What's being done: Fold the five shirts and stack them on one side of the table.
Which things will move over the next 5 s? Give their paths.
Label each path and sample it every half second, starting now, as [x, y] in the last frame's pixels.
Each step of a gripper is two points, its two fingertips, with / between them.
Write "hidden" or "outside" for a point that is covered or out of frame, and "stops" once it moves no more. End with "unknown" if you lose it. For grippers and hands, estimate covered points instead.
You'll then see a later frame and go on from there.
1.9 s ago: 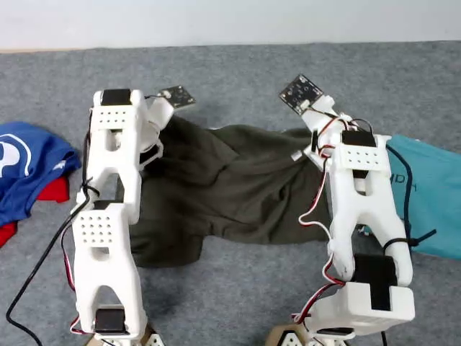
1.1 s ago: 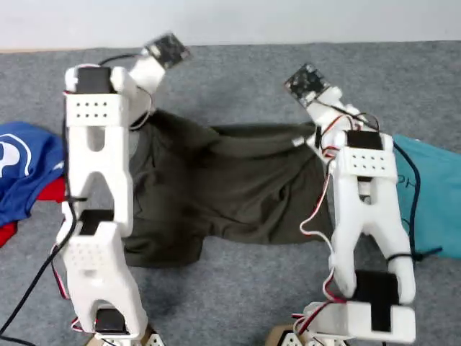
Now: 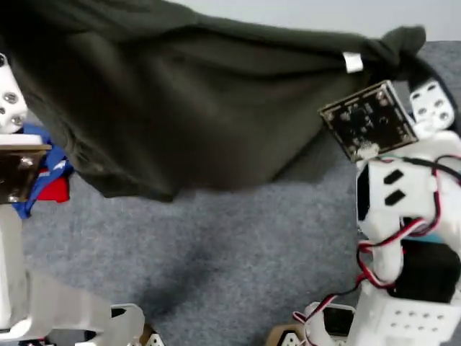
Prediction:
dark olive green T-shirt: [186, 95] [176, 130] [198, 150] [191, 202] [201, 218] [198, 219] stops
left gripper: [0, 7]/[1, 6] [0, 4]/[9, 3] [0, 83]/[0, 81] [28, 50]/[38, 49] [88, 113]/[95, 116] [95, 119]/[102, 122] [102, 125]/[109, 128] [103, 126]/[109, 129] [103, 126]/[109, 129] [105, 129]/[111, 132] [105, 130]/[112, 133]
right gripper: [390, 59]/[402, 55] [383, 76]/[395, 72] [395, 133]/[411, 128] [347, 129]/[357, 126] [308, 140]/[316, 136] [285, 140]/[299, 134] [262, 140]/[281, 132] [272, 151]/[292, 146] [271, 133]/[291, 128] [267, 137]/[279, 133] [267, 138]/[273, 135]

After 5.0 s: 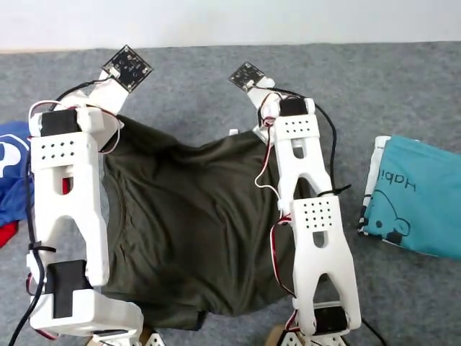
dark olive green T-shirt: [194, 221] [186, 203] [166, 141] [171, 172] [177, 203] [188, 219] [200, 195] [200, 147] [200, 172] [197, 192] [193, 198]
left gripper: [105, 130]/[112, 133] [75, 85]/[83, 88] [27, 16]/[37, 17] [17, 52]/[26, 52] [6, 88]/[15, 87] [36, 100]/[45, 100] [91, 65]/[100, 66] [94, 10]/[102, 12] [107, 77]/[113, 80] [98, 133]/[104, 136] [90, 196]/[96, 199]
right gripper: [267, 138]/[273, 135] [270, 98]/[277, 94] [301, 45]/[311, 41] [324, 82]/[334, 77] [347, 118]/[357, 113] [338, 130]/[347, 125] [301, 96]/[309, 92] [294, 48]/[301, 45] [292, 89]/[300, 86] [299, 144]/[306, 141] [300, 168]/[307, 165]

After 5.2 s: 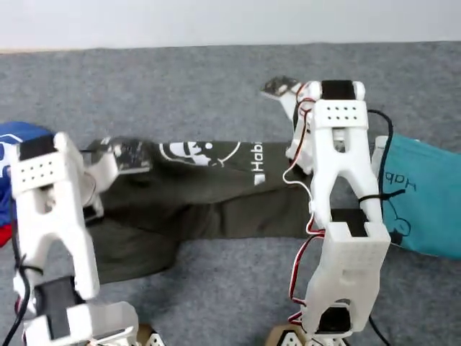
left gripper: [86, 222]/[93, 224] [89, 259]/[95, 261] [88, 268]/[96, 270] [68, 254]/[88, 255] [75, 180]/[97, 182] [77, 174]/[95, 176] [79, 169]/[94, 170] [79, 164]/[92, 164] [71, 160]/[86, 160] [75, 168]/[90, 168] [76, 170]/[91, 170]
right gripper: [301, 177]/[308, 175] [300, 195]/[307, 193] [300, 201]/[308, 199] [295, 190]/[314, 182] [285, 156]/[305, 149] [285, 153]/[304, 146] [285, 149]/[303, 143] [283, 151]/[300, 146] [274, 180]/[292, 174] [282, 217]/[299, 210] [295, 228]/[310, 221]

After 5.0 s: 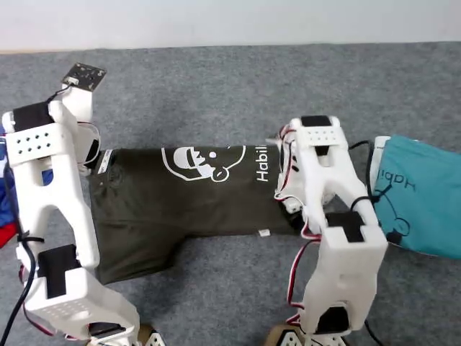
dark olive green T-shirt: [194, 203] [194, 203] [194, 203] [194, 203] [194, 203] [194, 203] [194, 204] [197, 200] [202, 192] stops
right gripper: [295, 228]/[310, 221] [264, 221]/[279, 211] [233, 215]/[247, 200] [196, 227]/[208, 210] [155, 251]/[164, 232] [114, 275]/[120, 255] [116, 269]/[120, 259] [121, 246]/[124, 240] [135, 208]/[139, 203] [151, 191]/[157, 184] [156, 178]/[166, 164]

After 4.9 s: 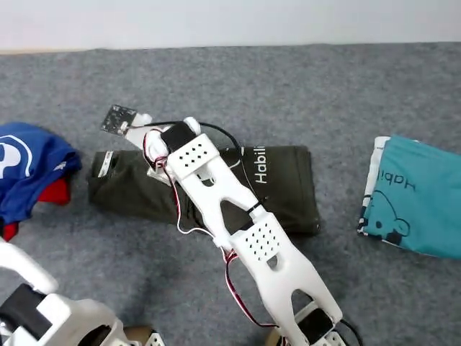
right gripper: [158, 174]/[169, 161] [144, 191]/[154, 177] [137, 200]/[146, 184] [142, 192]/[151, 178] [164, 176]/[175, 163] [208, 165]/[223, 156] [258, 170]/[275, 165] [277, 180]/[295, 176] [287, 181]/[300, 179] [283, 177]/[290, 175] [251, 176]/[258, 173]

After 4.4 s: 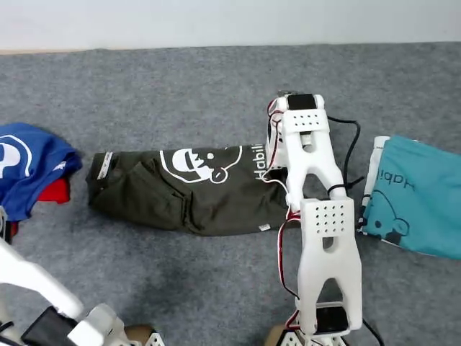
dark olive green T-shirt: [202, 190] [204, 188] [205, 186] [205, 184] [196, 183] [187, 183] stops
right gripper: [289, 177]/[296, 176] [257, 176]/[264, 174] [226, 175]/[233, 172] [197, 173]/[203, 170] [177, 171]/[183, 167] [157, 168]/[163, 164] [148, 176]/[153, 171] [140, 186]/[146, 181] [133, 196]/[139, 190] [132, 200]/[138, 193] [130, 205]/[136, 197]

